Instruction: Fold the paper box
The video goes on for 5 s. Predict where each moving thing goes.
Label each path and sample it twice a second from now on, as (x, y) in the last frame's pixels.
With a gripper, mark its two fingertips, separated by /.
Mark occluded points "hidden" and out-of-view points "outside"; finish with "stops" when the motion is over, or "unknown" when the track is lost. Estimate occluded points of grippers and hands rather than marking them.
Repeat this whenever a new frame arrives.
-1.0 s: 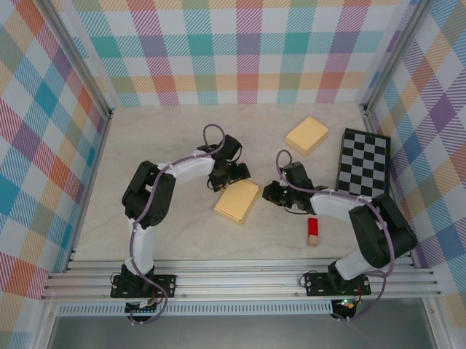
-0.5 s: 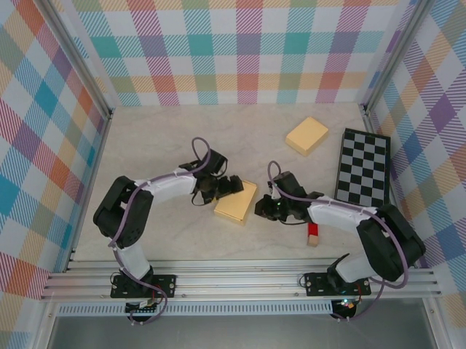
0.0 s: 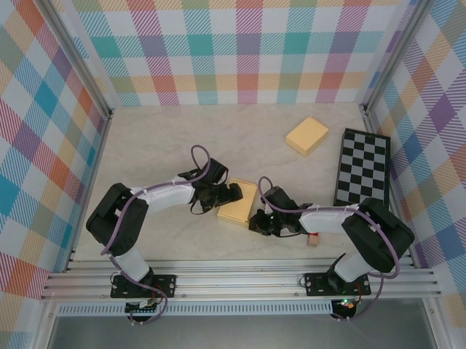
tan paper box: (237, 202) (239, 199) (241, 199) (242, 200) (242, 201) (242, 201) (242, 201) (240, 199) (239, 197) (237, 192) (227, 177)
robot's left gripper: (217, 205)/(238, 198) (220, 209)/(240, 199) (223, 210)/(242, 197) (217, 194)/(238, 184) (230, 184)/(251, 178) (233, 185)/(254, 179) (234, 185)/(256, 180) (228, 166)/(249, 160) (209, 211)/(232, 201) (220, 207)/(237, 195) (204, 177)/(218, 165)
robot's right gripper: (249, 228)/(251, 228) (244, 222)/(245, 222) (250, 219)/(251, 220) (280, 201)/(282, 201) (265, 189)/(266, 189) (261, 189)/(262, 190) (258, 188)/(259, 189) (264, 195)/(269, 197) (265, 180)/(276, 181) (251, 183)/(259, 182) (239, 176)/(245, 177)

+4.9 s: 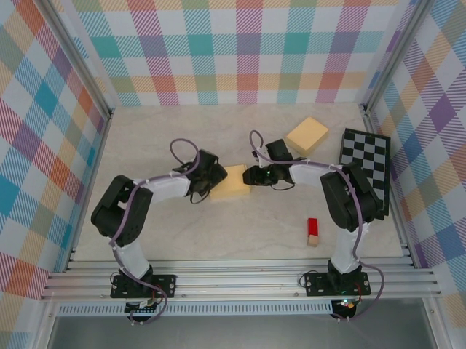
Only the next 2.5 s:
tan paper box: (229, 182) (220, 155) (218, 149) stops
robot's left gripper: (208, 185)/(221, 174) (200, 150)/(213, 140) (168, 156)/(187, 142) (141, 184)/(165, 178) (147, 175)/(171, 172) (148, 174)/(172, 171)
robot's right gripper: (243, 181)/(249, 181) (230, 152)/(237, 154) (270, 146)/(282, 148) (299, 177)/(323, 175) (302, 172)/(326, 170) (305, 169)/(328, 168)

